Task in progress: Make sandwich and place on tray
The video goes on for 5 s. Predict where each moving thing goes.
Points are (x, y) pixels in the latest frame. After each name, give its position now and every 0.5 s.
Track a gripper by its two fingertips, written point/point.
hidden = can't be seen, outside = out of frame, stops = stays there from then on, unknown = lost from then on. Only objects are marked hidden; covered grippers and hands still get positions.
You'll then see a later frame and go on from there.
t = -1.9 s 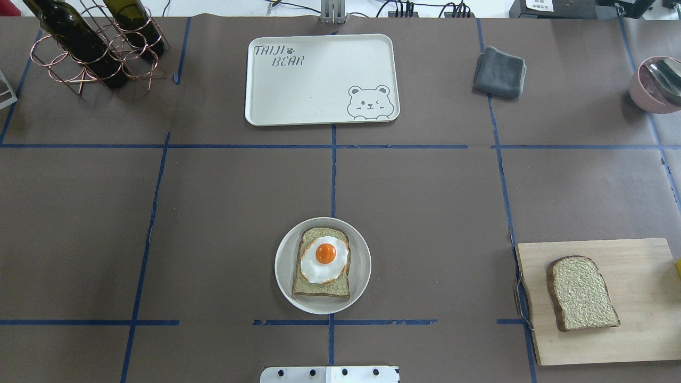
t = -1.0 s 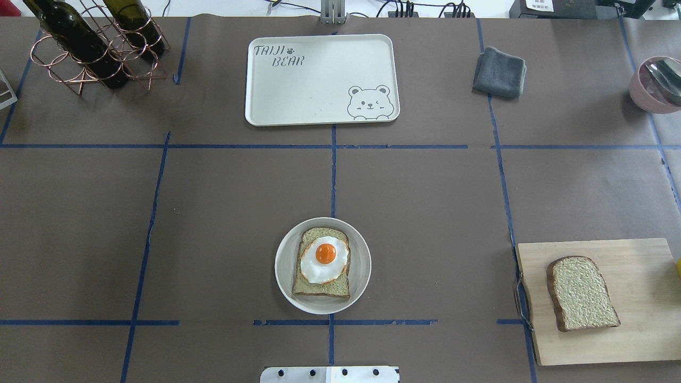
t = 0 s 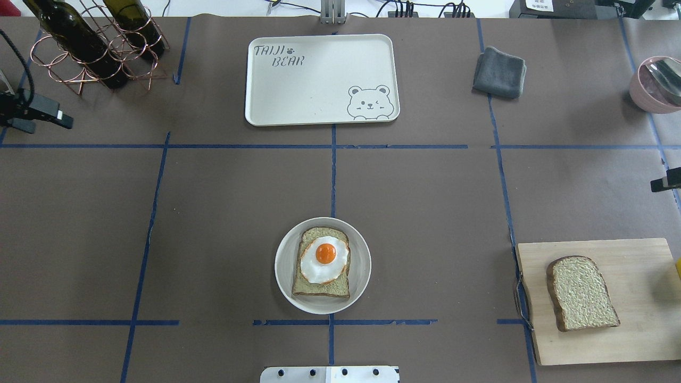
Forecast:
plain bread slice: (582, 294) (582, 294) (582, 294) (582, 294) (582, 294) (582, 294) (581, 295) (568, 284) (552, 270) (537, 256) (469, 253)
robot's left gripper: (32, 128)/(68, 124) (90, 135)/(125, 127) (99, 132)/(134, 124) (100, 131)/(135, 123) (99, 131)/(134, 123) (98, 130)/(134, 123) (98, 130)/(133, 122) (98, 130)/(133, 123) (106, 134)/(141, 126) (161, 164)/(196, 154) (199, 185)/(234, 174)
robot's right gripper: (652, 187)/outside (627, 240)/(664, 244) (594, 270)/(631, 271) (584, 281)/(617, 281) (587, 287)/(617, 287) (593, 289)/(607, 289) (603, 294)/(605, 294) (596, 292)/(597, 292) (594, 282)/(594, 282) (566, 255)/(567, 255) (500, 220)/(500, 220)

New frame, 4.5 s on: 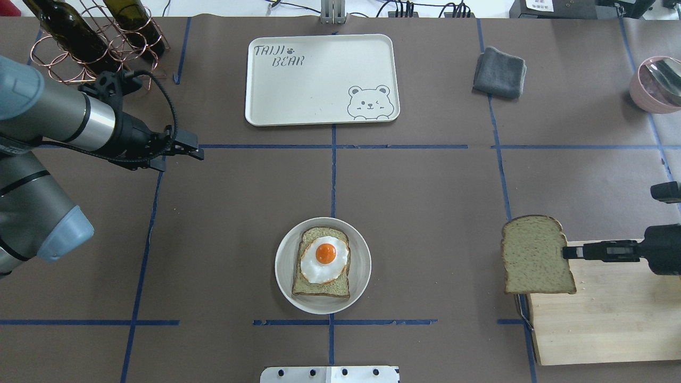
plain bread slice: (536, 255) (466, 253) (395, 250) (329, 248) (323, 250) (320, 249) (320, 246) stops
robot's left gripper: (163, 165)/(198, 155) (200, 186)/(236, 174) (207, 191)/(243, 180) (208, 192)/(243, 180) (208, 192)/(243, 180) (213, 194)/(248, 183) (234, 213)/(270, 202) (262, 244)/(285, 238) (272, 256)/(284, 253) (278, 268)/(289, 266) (282, 269)/(286, 268)
robot's right gripper: (563, 253)/(564, 253) (496, 218)/(497, 218) (416, 214)/(417, 214) (352, 247)/(353, 247) (345, 255)/(347, 255) (340, 246)/(342, 246) (333, 231)/(361, 235) (351, 200)/(386, 209) (361, 185)/(398, 196) (370, 174)/(408, 187) (374, 170)/(411, 183)

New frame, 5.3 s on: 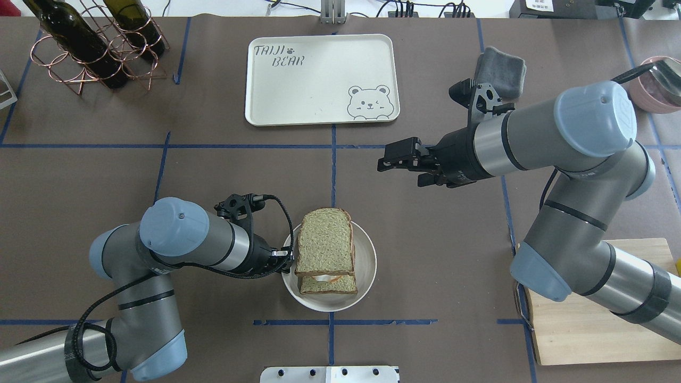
plain bread slice: (326, 243) (329, 197) (333, 152) (335, 108) (315, 79) (302, 58) (310, 60) (322, 68) stops
round white plate: (329, 264) (334, 219) (339, 173) (342, 129) (325, 98) (314, 74) (322, 76) (332, 84) stops
bread slice with fried egg: (328, 261) (333, 217) (338, 174) (341, 132) (324, 101) (313, 78) (320, 79) (331, 87) stops
robot's left gripper: (285, 267)/(287, 267) (286, 245)/(288, 244) (292, 190)/(293, 189) (303, 147)/(305, 146) (295, 112)/(296, 111) (286, 100)/(287, 98) (293, 98)/(294, 97) (303, 110)/(307, 105) (293, 103)/(302, 92) (261, 112)/(275, 100) (196, 133)/(229, 115)
robot's right gripper: (381, 166)/(418, 180) (425, 148)/(460, 164) (474, 155)/(509, 163) (523, 143)/(562, 142) (573, 143)/(613, 137) (612, 152)/(652, 143) (623, 152)/(662, 143) (623, 151)/(663, 142) (624, 150)/(664, 142) (633, 148)/(673, 141) (679, 157)/outside

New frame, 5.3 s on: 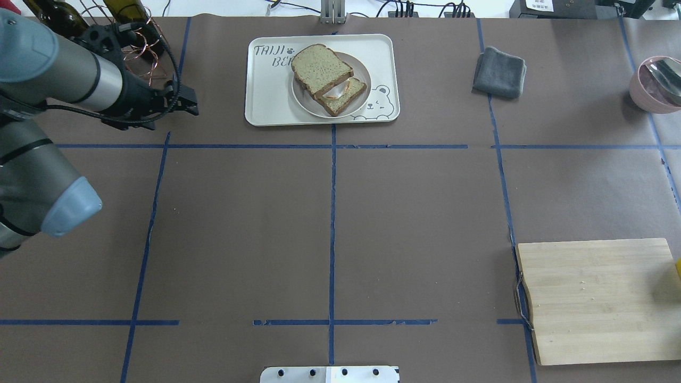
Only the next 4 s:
robot's left gripper: (154, 123)/(194, 110) (38, 105)/(85, 107) outside outside outside outside outside outside outside

